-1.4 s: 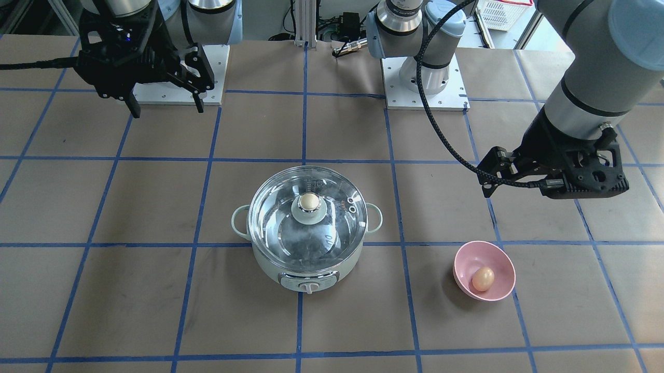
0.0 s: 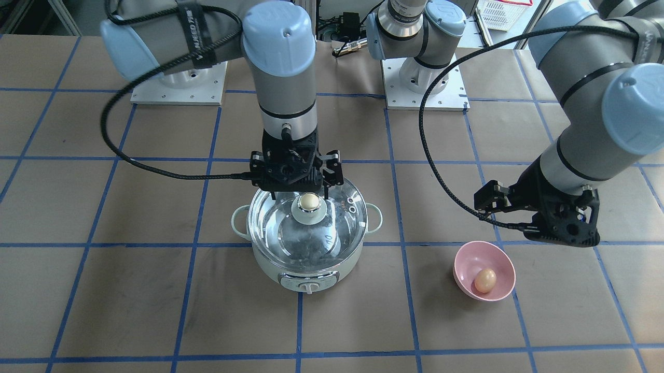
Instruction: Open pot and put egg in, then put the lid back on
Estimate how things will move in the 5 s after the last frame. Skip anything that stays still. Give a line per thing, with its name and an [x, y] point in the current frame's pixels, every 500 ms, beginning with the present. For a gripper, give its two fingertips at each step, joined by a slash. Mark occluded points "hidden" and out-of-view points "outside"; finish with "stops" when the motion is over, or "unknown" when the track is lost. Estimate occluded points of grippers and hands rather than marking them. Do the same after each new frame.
glass pot lid with knob: [308, 219] [308, 219] [308, 219] [305, 219] [224, 225] [148, 231] [142, 235] stops
brown egg: [483, 279] [483, 279] [483, 279] [483, 279] [483, 280] [483, 281] [483, 282] [483, 284] [490, 281] [496, 273] [464, 257]
robot's left gripper: [529, 224]/[481, 218] [508, 243]/[475, 238] [508, 262]/[480, 259] [500, 268]/[475, 266] [497, 271]/[472, 269] [495, 272]/[471, 271] [493, 274]/[469, 273] [489, 276]/[471, 275] [494, 275]/[476, 274] [502, 262]/[483, 262] [468, 235]/[446, 236]
robot's right gripper: [331, 202]/[284, 201] [333, 213]/[290, 210] [322, 214]/[296, 212] [318, 211]/[293, 209] [229, 215]/[201, 213] [156, 229]/[128, 230] [145, 236]/[118, 238] stops

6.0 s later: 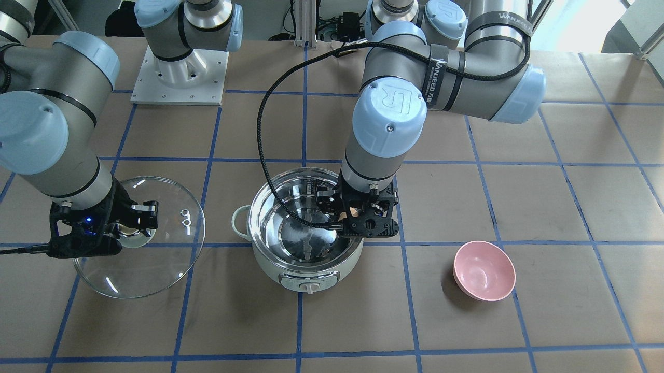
glass pot lid with knob: [139, 237] [139, 237] [140, 236] [141, 235] [197, 220] [267, 203] [299, 202] [304, 211] [310, 211] stops
brown egg: [353, 213] [343, 230] [333, 246] stops
robot's left gripper: [349, 220]/[328, 220] [335, 227]/[314, 227] [349, 224]/[310, 223] [412, 233]/[367, 233] [486, 216]/[438, 221] [522, 172]/[468, 180] [528, 176]/[474, 184] [518, 181]/[464, 188] [505, 183]/[453, 188] [507, 184]/[454, 189] [515, 185]/[462, 191]
robot's right gripper: [147, 234]/[120, 236] [148, 234]/[121, 236] [149, 235]/[122, 236] [153, 225]/[125, 226] [223, 199]/[195, 197] [303, 181]/[277, 181] [312, 195]/[287, 196] [317, 201]/[293, 202] [322, 203]/[299, 203] stops

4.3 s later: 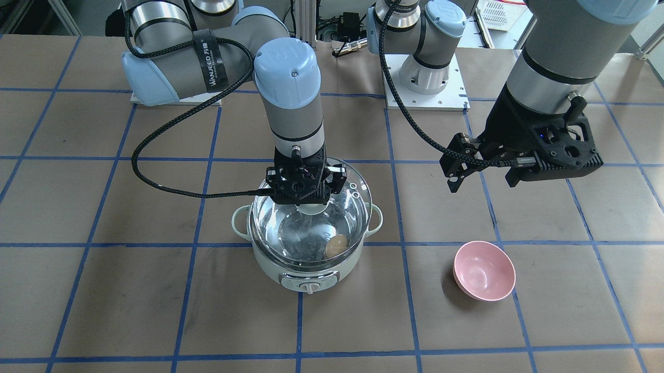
robot's left gripper: [506, 184]/[454, 189] [512, 185]/[459, 191] [516, 186]/[463, 192] [520, 191]/[466, 199] [525, 196]/[472, 205] [526, 198]/[473, 207] [526, 199]/[472, 208] [524, 201]/[471, 210] [524, 200]/[470, 209] [510, 199]/[457, 206] [488, 197]/[436, 201]
robot's right gripper: [323, 204]/[300, 205] [322, 206]/[298, 207] [323, 212]/[300, 212] [319, 216]/[295, 216] [317, 217]/[293, 218] [306, 216]/[258, 220] [212, 172]/[154, 173] [199, 159]/[141, 161] stops

